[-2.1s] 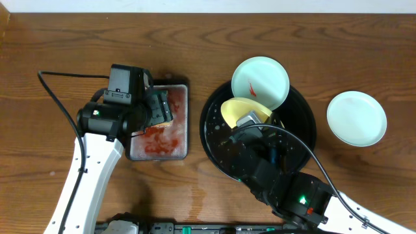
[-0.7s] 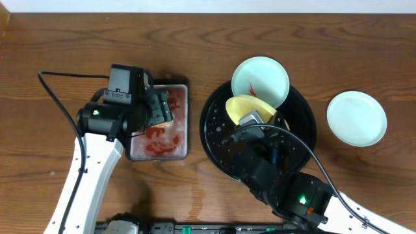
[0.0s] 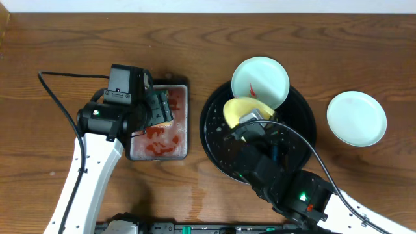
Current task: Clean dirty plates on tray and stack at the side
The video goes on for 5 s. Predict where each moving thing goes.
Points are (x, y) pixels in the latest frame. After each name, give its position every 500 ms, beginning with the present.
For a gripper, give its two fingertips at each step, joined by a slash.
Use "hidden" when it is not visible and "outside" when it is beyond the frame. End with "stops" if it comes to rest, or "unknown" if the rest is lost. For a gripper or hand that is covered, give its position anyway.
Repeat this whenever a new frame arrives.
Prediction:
yellow plate: (250, 118) (260, 119) (321, 113) (369, 110) (362, 115) (358, 118) stops
mint green plate: (260, 84) (260, 84) (260, 84) (260, 84) (260, 84) (260, 84) (261, 88) (267, 104) (270, 122) (271, 129) (271, 129)
robot's left gripper: (142, 113)/(168, 107) (142, 113)/(168, 107) (142, 114)/(168, 107) (142, 114)/(168, 107) (142, 114)/(168, 107) (142, 114)/(168, 107) (142, 114)/(168, 107) (142, 114)/(168, 107) (142, 114)/(168, 107) (142, 114)/(168, 108) (153, 121)/(171, 117)
robot's right gripper: (277, 114)/(277, 114) (284, 116)/(284, 116) (331, 114)/(331, 114) (399, 135)/(399, 135) (352, 112)/(359, 120) (297, 79)/(314, 79) (285, 79)/(295, 78) (293, 89)/(293, 89) (304, 130)/(304, 130) (294, 132)/(301, 132) (294, 128)/(304, 128)

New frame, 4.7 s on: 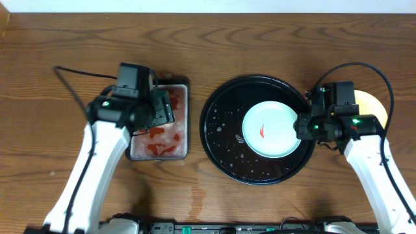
mint green plate: (271, 129) (271, 129) (271, 129) (271, 129) (271, 129) (271, 129) (271, 129) (264, 129) (257, 136) stops
green and yellow sponge: (160, 109) (159, 113) (159, 117) (159, 121) (159, 125) (159, 125) (157, 129) (174, 121) (212, 114) (243, 135) (252, 141)
robot's left gripper: (144, 117)/(169, 111) (160, 121)/(165, 120) (152, 127)/(167, 123) (150, 113)/(160, 111) (148, 120)/(161, 117) (157, 124)/(159, 124) (156, 127)/(157, 127) (170, 118)/(172, 117) (205, 113)/(206, 113) (248, 140)/(249, 140) (228, 137)/(229, 137)
robot's right gripper: (295, 125)/(304, 126) (294, 130)/(304, 131) (294, 130)/(304, 130) (294, 129)/(304, 129) (294, 129)/(304, 130) (299, 125)/(310, 126) (299, 128)/(312, 130) (295, 131)/(295, 131) (284, 138)/(284, 138) (282, 137)/(282, 137) (279, 137)/(279, 137)

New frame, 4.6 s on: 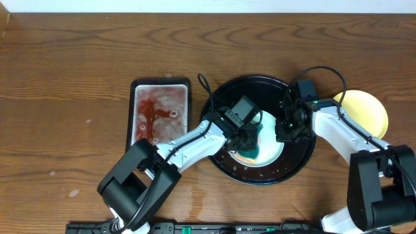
green and yellow sponge: (248, 141) (253, 141) (258, 140) (262, 141) (253, 138) (241, 130) (211, 120) (166, 110) (166, 132) stops
round black tray: (258, 129) (257, 129) (255, 128) (254, 128) (253, 128) (251, 126) stops
robot's left gripper: (249, 143)/(250, 143) (223, 134)/(224, 134) (253, 133)/(254, 133) (266, 144)/(267, 144) (257, 146)/(259, 146) (225, 126)/(226, 126) (222, 118)/(223, 119) (163, 107)/(165, 107) (159, 120)/(170, 117) (153, 117)/(178, 111) (153, 117)/(178, 111)
robot's right gripper: (282, 137)/(282, 137) (277, 138)/(277, 138) (284, 136)/(284, 136) (285, 136)/(285, 136) (283, 137)/(283, 137) (276, 138)/(276, 138) (278, 138)/(278, 138) (279, 136)/(279, 136) (287, 130)/(287, 130) (282, 126)/(289, 125) (277, 134)/(277, 134)

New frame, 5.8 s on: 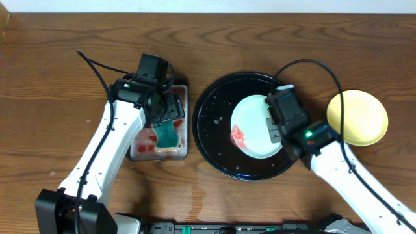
mint green plate: (259, 126) (256, 121) (248, 126) (252, 124) (253, 124) (254, 123) (264, 117) (284, 106) (295, 99) (346, 95) (356, 114)
robot's right gripper: (286, 118)/(286, 118) (278, 116)/(278, 116) (265, 126)/(265, 126) (267, 124)/(267, 124) (267, 124)/(267, 124) (270, 123)/(270, 123) (284, 116)/(284, 116) (299, 110)/(299, 110) (315, 100)/(315, 100) (383, 104)/(383, 104) (370, 108)/(383, 119)

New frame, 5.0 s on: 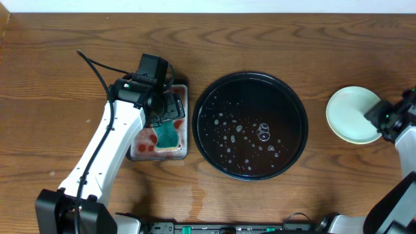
robot's left gripper: (153, 117)/(179, 111) (153, 117)/(179, 111) (153, 117)/(179, 111) (153, 117)/(179, 111) (153, 117)/(179, 111) (153, 117)/(179, 111) (153, 117)/(179, 111) (153, 117)/(179, 111) (134, 109)/(162, 102) (113, 133)/(139, 126) (119, 135)/(144, 130)
robot's right gripper: (370, 108)/(383, 119) (309, 112)/(323, 117) (269, 132)/(289, 130) (259, 133)/(286, 133) (277, 116)/(309, 106) (295, 134)/(327, 130) (308, 131)/(341, 134) stops

